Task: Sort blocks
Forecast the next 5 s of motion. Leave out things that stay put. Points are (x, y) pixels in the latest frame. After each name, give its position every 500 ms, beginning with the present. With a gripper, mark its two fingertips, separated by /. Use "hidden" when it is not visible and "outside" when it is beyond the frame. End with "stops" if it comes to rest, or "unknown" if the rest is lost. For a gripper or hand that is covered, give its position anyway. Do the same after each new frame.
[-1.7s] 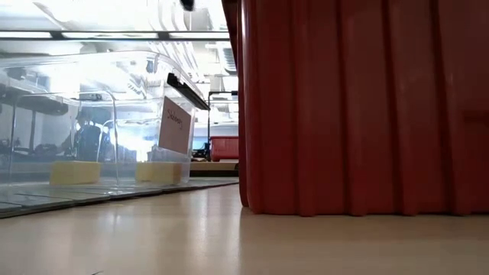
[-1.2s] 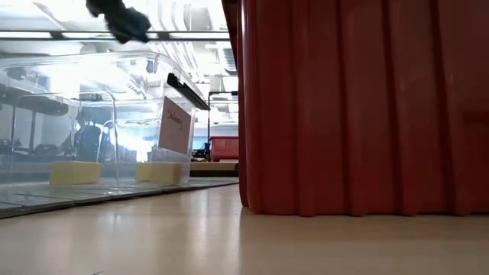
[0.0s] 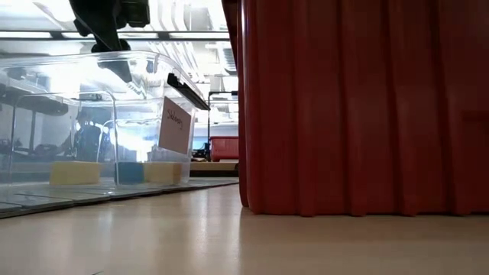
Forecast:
red plastic crate: (364, 105) (364, 105) (363, 105) (359, 105) (358, 105) (355, 105) (353, 105) stops

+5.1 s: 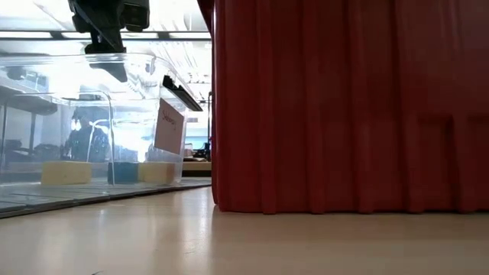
black gripper: (124, 58)/(126, 82) (124, 58)/(126, 82) (124, 58)/(127, 82) (124, 58)/(127, 82) (124, 58)/(127, 82) (143, 23)/(153, 54) outside outside outside outside outside

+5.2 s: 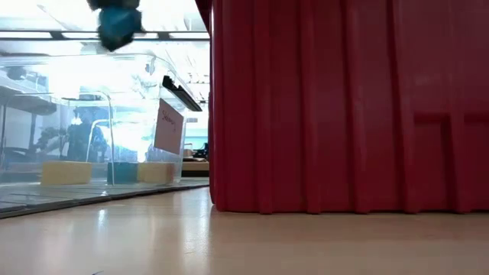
teal block: (120, 26) (85, 142) (102, 173) stops
black gripper: (126, 9)/(131, 38) (113, 60)/(118, 86) (115, 65)/(118, 93) (115, 65)/(118, 93) (115, 65)/(118, 92) (115, 65)/(118, 92) (116, 65)/(118, 92) (117, 65)/(119, 92) (127, 57)/(130, 87) (165, 27)/(171, 67) outside

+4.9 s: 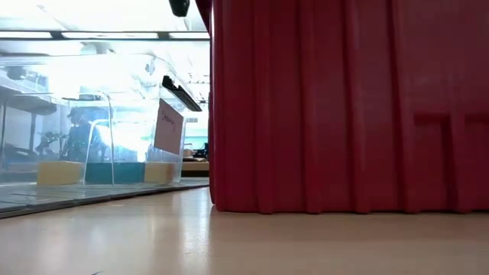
teal triangular block: hidden hidden hidden hidden hidden hidden hidden (123, 61) (89, 153) (93, 176) (93, 176)
black gripper: outside outside outside outside outside outside outside (143, 16)/(149, 39) (121, 45)/(124, 77) (125, 51)/(124, 85) (125, 51)/(123, 85)

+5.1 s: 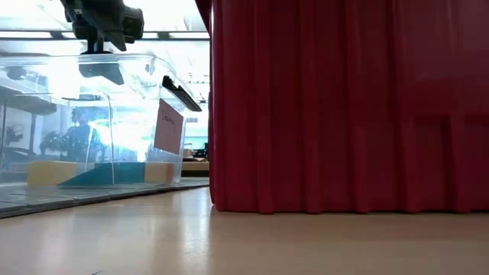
red block: hidden hidden hidden hidden hidden hidden hidden hidden (34, 125) (28, 157) (24, 179)
black gripper: (125, 51)/(123, 85) (125, 51)/(123, 85) (135, 38)/(134, 75) outside outside outside outside outside (105, 50)/(104, 73) (108, 54)/(106, 79) (109, 56)/(107, 82)

